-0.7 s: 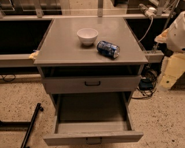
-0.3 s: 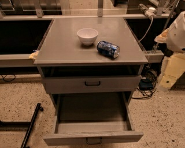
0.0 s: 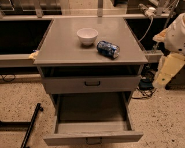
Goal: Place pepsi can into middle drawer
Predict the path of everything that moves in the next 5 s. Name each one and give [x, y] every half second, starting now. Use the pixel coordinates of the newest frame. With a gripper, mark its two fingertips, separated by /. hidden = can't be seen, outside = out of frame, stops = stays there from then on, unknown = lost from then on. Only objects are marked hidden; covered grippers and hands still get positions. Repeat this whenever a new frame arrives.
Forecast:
blue pepsi can: [108, 49] [108, 49] [108, 49] [108, 49] [108, 49] [108, 49] [108, 49] [111, 50] [119, 54] [130, 63] [133, 72]
robot gripper with yellow fingers: [156, 86]/[153, 39] [140, 73]/[143, 34] [128, 64]/[135, 31] [119, 58]/[128, 31] [113, 57]/[122, 33] [108, 57]/[117, 34] [103, 56]/[112, 37] [108, 55]/[113, 41] [117, 60]/[119, 46] [128, 69]/[129, 53] [132, 79]/[132, 62]

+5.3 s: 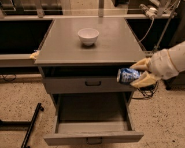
blue pepsi can: [132, 77] [120, 99] [115, 107] [113, 109] [107, 110] [104, 111] [104, 112] [104, 113] [103, 114] [103, 114] [105, 115]
robot gripper with yellow fingers: [131, 84]/[130, 68] [120, 106]/[118, 91] [116, 113]/[114, 99] [113, 115]/[111, 102] [108, 116]/[105, 104] [105, 116]/[103, 104] [104, 117]/[103, 106] [104, 119]/[103, 107] [103, 119]/[103, 108] [103, 119]/[103, 108] [106, 124]/[104, 105]

